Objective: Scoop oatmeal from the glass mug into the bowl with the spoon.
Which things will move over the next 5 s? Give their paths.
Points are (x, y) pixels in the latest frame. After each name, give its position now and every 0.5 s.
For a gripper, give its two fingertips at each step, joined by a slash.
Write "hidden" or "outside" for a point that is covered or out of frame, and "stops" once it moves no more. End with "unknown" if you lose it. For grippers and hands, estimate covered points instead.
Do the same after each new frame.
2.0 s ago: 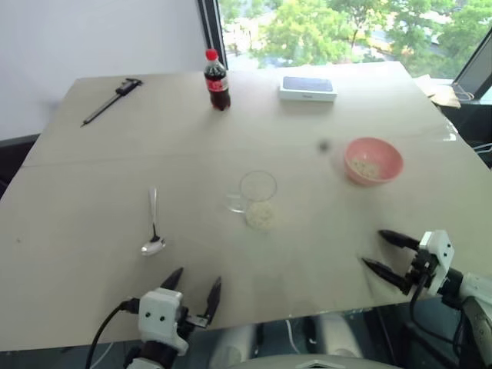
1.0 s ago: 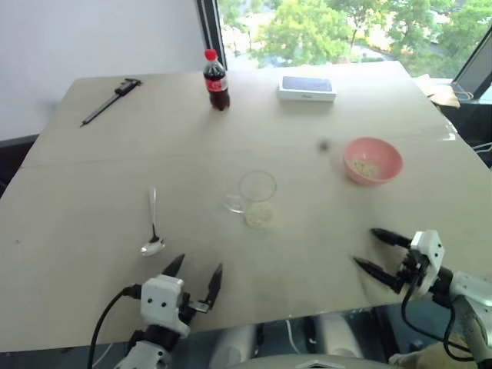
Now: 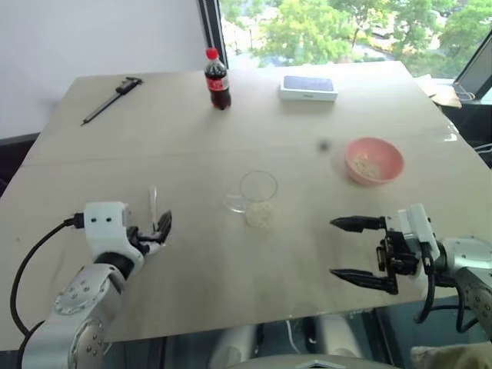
metal spoon: (154, 226) (154, 226) (141, 223) (137, 205) (198, 102) (238, 111) (242, 120) (238, 123) (286, 95) (314, 101) (316, 99)
glass mug: (257, 201) (257, 201) (257, 201) (257, 201) (255, 201) (249, 202) (249, 202) (248, 201) stops
left gripper: (123, 210)/(170, 210) (126, 221)/(171, 221) (140, 223)/(145, 223) (138, 207)/(143, 207) (194, 105)/(200, 110) (235, 110)/(239, 115) (238, 120)/(242, 125) (229, 105)/(248, 126) (185, 171)/(204, 183) (211, 191)/(224, 204) (221, 185)/(227, 198)
right gripper: (330, 222)/(329, 271) (330, 226)/(328, 274) (331, 205)/(322, 250) (344, 181)/(334, 221) (302, 88)/(284, 105) (250, 57)/(241, 55) (258, 69)/(255, 67) (255, 72)/(252, 70) (318, 51)/(317, 48) (351, 58)/(349, 56) (354, 55)/(352, 52)

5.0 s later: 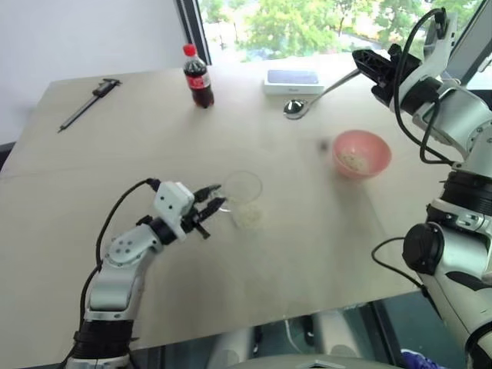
metal spoon: (316, 99) (304, 108) (281, 133) (266, 144) (262, 161) (268, 157) (275, 152) (286, 144) (302, 132) (313, 125) (309, 128)
glass mug: (244, 201) (241, 204) (244, 175) (254, 159) (254, 162) (256, 163) (259, 164) (263, 163) (270, 160) (274, 158) (279, 156)
left gripper: (221, 185)/(227, 198) (231, 176)/(233, 180) (228, 148)/(230, 154) (236, 137)/(239, 141) (240, 136)/(242, 141) (243, 136)/(246, 140) (247, 136)/(250, 140) (251, 135)/(254, 140) (254, 134)/(257, 139) (257, 133)/(260, 138) (263, 131)/(266, 135)
right gripper: (354, 55)/(352, 52) (342, 61)/(340, 58) (301, 78)/(298, 76) (261, 108)/(258, 113) (258, 129)/(255, 135) (272, 123)/(269, 127) (289, 114)/(286, 116) (310, 104)/(307, 105) (334, 95)/(332, 97) (348, 90)/(346, 91) (344, 100)/(343, 104)

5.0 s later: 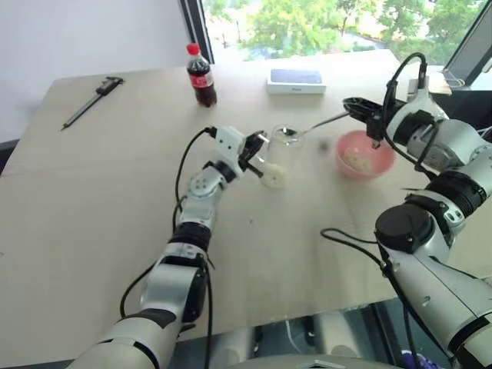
metal spoon: (309, 128) (317, 125) (360, 117) (397, 129) (385, 126) (344, 85) (270, 131) (258, 156) (256, 157) (255, 163) (255, 163)
glass mug: (279, 156) (280, 155) (279, 157) (274, 160) (262, 158) (255, 163) (253, 164) (249, 164) (247, 165) stops
left gripper: (263, 131)/(266, 135) (264, 131)/(268, 135) (263, 131)/(266, 135) (258, 134)/(261, 138) (239, 135)/(244, 138) (232, 141)/(237, 145) (231, 144)/(236, 147) (226, 143)/(231, 146) (224, 145)/(229, 148) (217, 149)/(230, 161) (207, 168)/(225, 175)
right gripper: (344, 100)/(343, 104) (357, 99)/(355, 104) (405, 97)/(403, 103) (438, 106)/(437, 111) (396, 91)/(394, 95) (381, 37)/(378, 38) (294, 80)/(291, 81) (282, 78)/(275, 78) (290, 65)/(284, 64) (291, 65)/(284, 64) (334, 108)/(316, 111)

